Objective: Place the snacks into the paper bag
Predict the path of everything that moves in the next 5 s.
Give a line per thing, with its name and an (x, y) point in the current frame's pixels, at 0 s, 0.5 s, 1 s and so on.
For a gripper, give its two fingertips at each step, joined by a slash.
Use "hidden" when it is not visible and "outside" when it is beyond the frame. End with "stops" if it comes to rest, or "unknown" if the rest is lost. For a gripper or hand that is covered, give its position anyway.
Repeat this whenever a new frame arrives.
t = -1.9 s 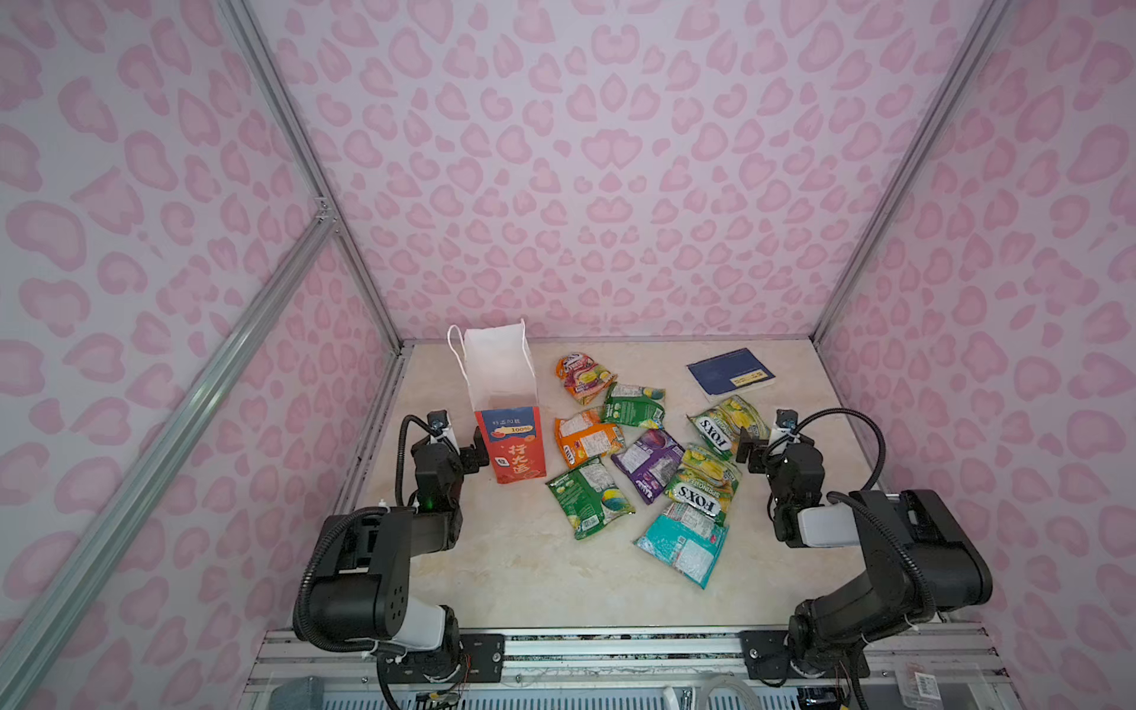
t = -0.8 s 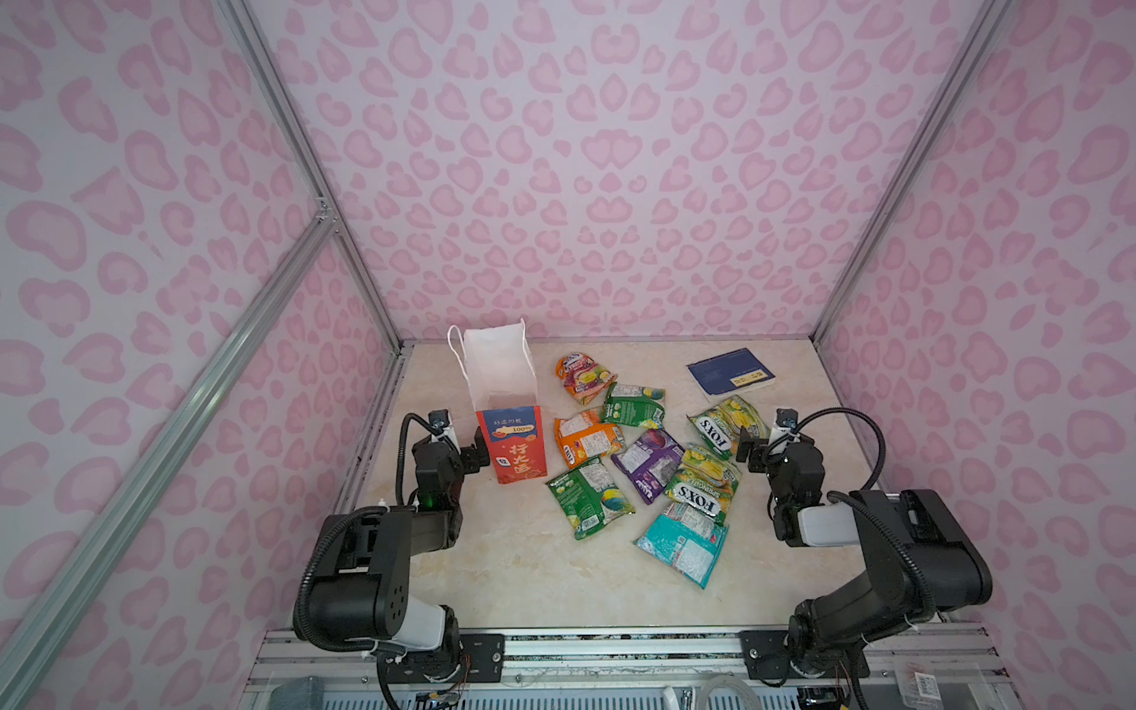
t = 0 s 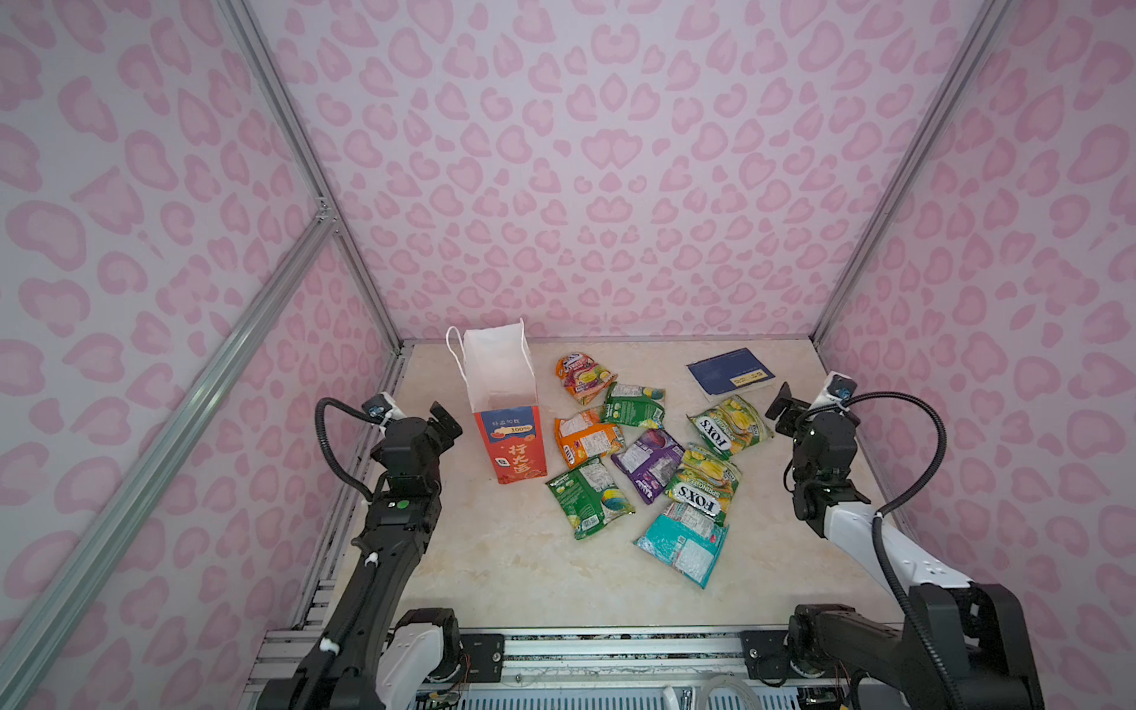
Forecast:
red and white paper bag: (504, 405) (504, 405) (504, 405) (499, 405) (488, 426) (508, 446) (511, 446) stops
yellow-green Fox's candy packet: (728, 426) (728, 426) (728, 426) (728, 426) (728, 426) (722, 422) (717, 419) (738, 406) (707, 360) (626, 330) (537, 365)
robot's left gripper: (396, 432)/(438, 405) (437, 417)/(483, 392) (444, 408)/(478, 395) (459, 397)/(460, 396) (456, 422)/(458, 422) (476, 448)/(477, 447) (480, 447)/(481, 446) stops
robot's right gripper: (785, 386)/(834, 403) (800, 396)/(826, 432) (785, 414)/(817, 447) (760, 426)/(792, 455) (743, 429)/(768, 455) (740, 414)/(754, 432) (746, 412)/(747, 413) (755, 388)/(757, 390) (737, 344)/(739, 345) (650, 300)/(652, 300) (533, 336)/(536, 335)

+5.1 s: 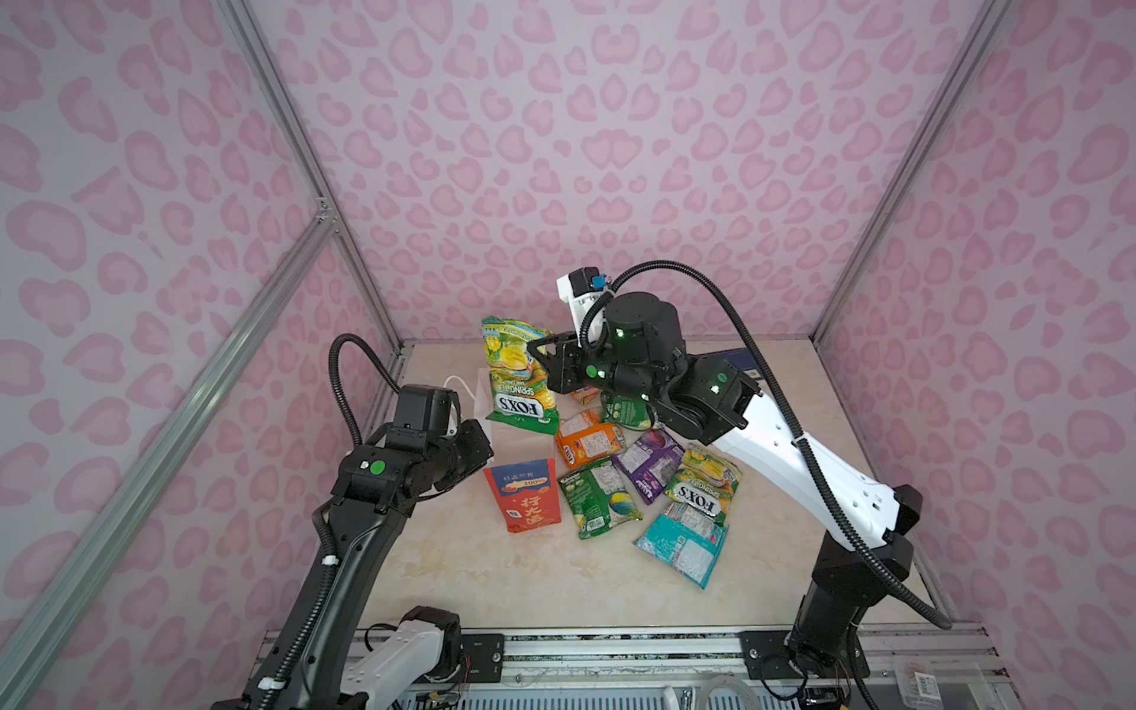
yellow-green Fox's candy packet: (520, 375) (524, 410) (522, 422) (524, 456) (524, 452) (523, 446) (519, 440) (514, 441) stops
teal snack packet: (683, 541) (683, 541) (683, 541) (683, 541) (683, 541) (683, 541) (683, 541) (681, 540) (679, 539) (682, 532) (697, 500)
robot's right gripper: (531, 345)/(534, 344) (521, 382)/(524, 382) (516, 400)/(519, 400) (504, 399)/(521, 395) (507, 372)/(548, 359) (665, 402)/(711, 401) (701, 499)/(740, 514) (702, 532)/(736, 553) (702, 534)/(718, 545) (709, 523)/(711, 524) (719, 483)/(720, 484)

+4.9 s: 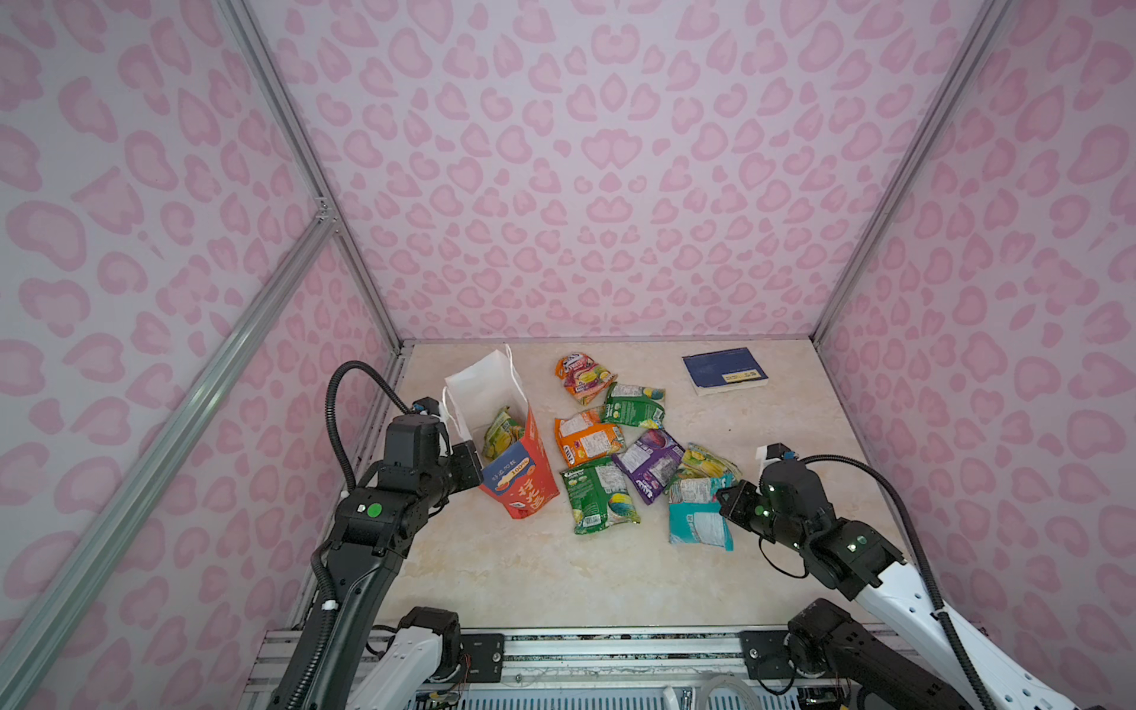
red and white paper bag: (502, 435) (502, 435) (511, 437) (508, 453) (506, 463) (506, 463) (506, 463) (506, 460) (506, 455) stops
yellow-green Fox's candy packet: (506, 442) (506, 442) (511, 444) (511, 460) (511, 471) (511, 472) hidden hidden hidden hidden hidden
teal snack packet: (699, 511) (689, 456) (651, 382) (558, 368) (502, 379) (504, 419) (509, 450) (511, 466) (510, 461) stops
robot's right gripper: (717, 493)/(719, 494) (704, 435)/(706, 436) (666, 365)/(668, 365) (583, 314)/(585, 314) (513, 367)/(516, 366) (505, 398)/(507, 398) (492, 401)/(509, 398) (492, 384)/(531, 371) (599, 396)/(643, 381) (705, 437)/(744, 449) (729, 463)/(754, 491)

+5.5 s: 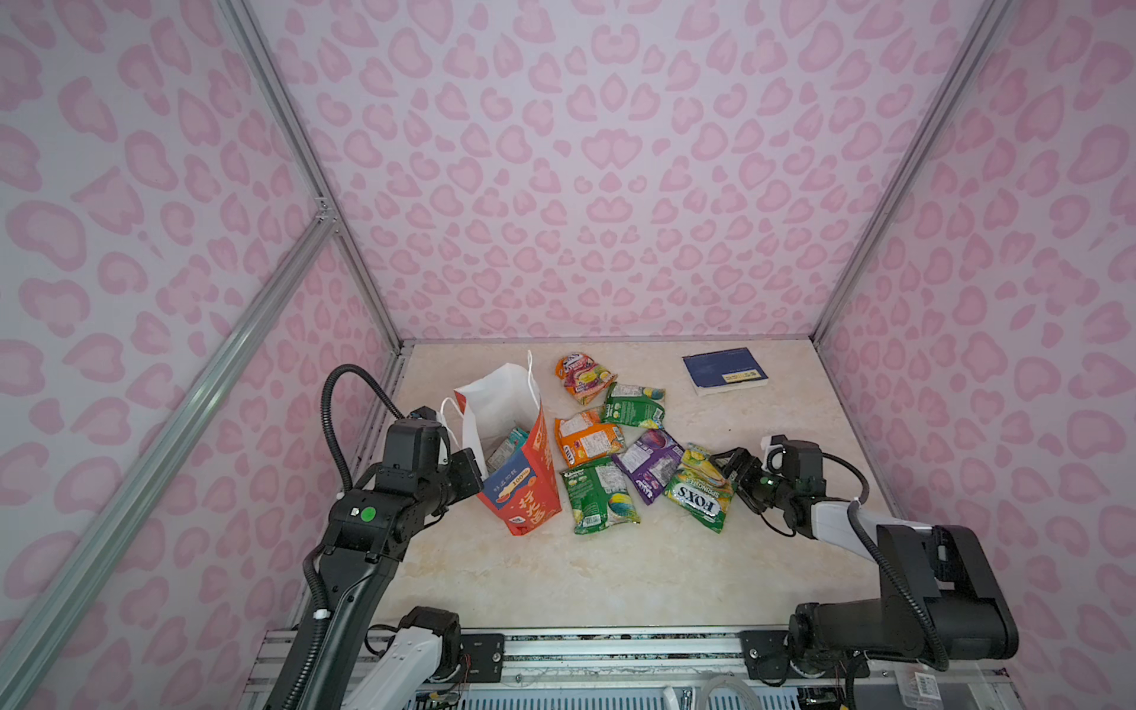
yellow-green Fox's candy packet: (703, 486) (699, 483) (705, 477) (694, 445) (679, 407) (636, 391) (575, 388) (515, 386) (499, 399) (501, 421) (506, 436)
robot's right gripper: (711, 459)/(731, 485) (712, 469)/(718, 476) (718, 458)/(720, 459) (719, 447)/(721, 448) (711, 406)/(713, 406) (624, 319)/(627, 319) (532, 324)/(535, 323) (501, 352)/(504, 352) (495, 374)/(498, 373) (485, 387)/(503, 383) (492, 366)/(539, 350)

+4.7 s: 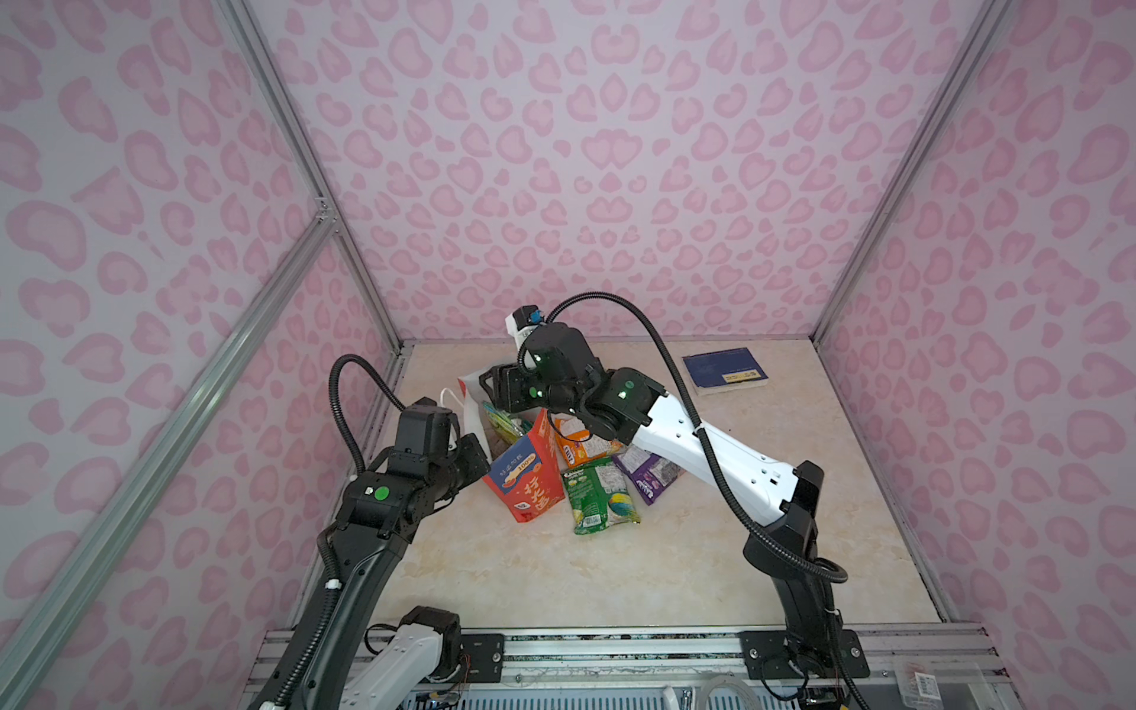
yellow-green Fox's candy packet: (506, 431) (505, 437) (504, 438) (504, 451) (502, 451) (499, 454) stops
robot's left gripper: (478, 456)/(479, 455) (470, 455)/(473, 454) (462, 454)/(471, 449) (442, 442)/(462, 432) (430, 436)/(465, 422) (453, 429)/(455, 428) (457, 432)/(459, 432) stops
robot's right gripper: (479, 380)/(511, 374) (521, 357)/(574, 339) (526, 364)/(533, 361) (535, 390)/(537, 389) (533, 392)/(536, 391) (534, 393)/(537, 392) (515, 393)/(548, 381) (650, 380)/(697, 377) (680, 431)/(715, 443) (665, 430)/(695, 444) (643, 447)/(673, 457)

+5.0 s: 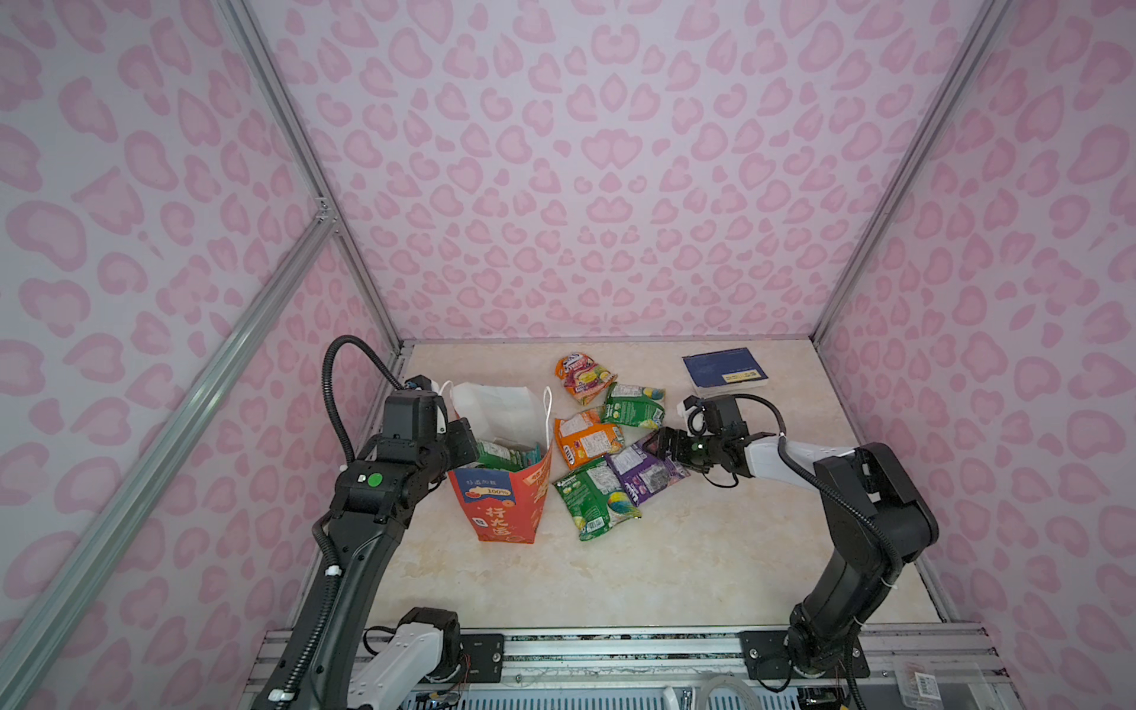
purple snack packet: (646, 467) (643, 471) (637, 474) (641, 470) (664, 452) (673, 415) (622, 359) (565, 329) (513, 348) (514, 403) (510, 425)
robot's right gripper: (643, 447)/(673, 457) (651, 464)/(687, 469) (653, 474)/(668, 476) (665, 461)/(666, 461) (676, 448)/(678, 448) (691, 411)/(693, 411) (665, 355)/(667, 355) (576, 300)/(578, 299) (525, 339)/(527, 339) (518, 393)/(520, 392) (513, 402)/(515, 401)

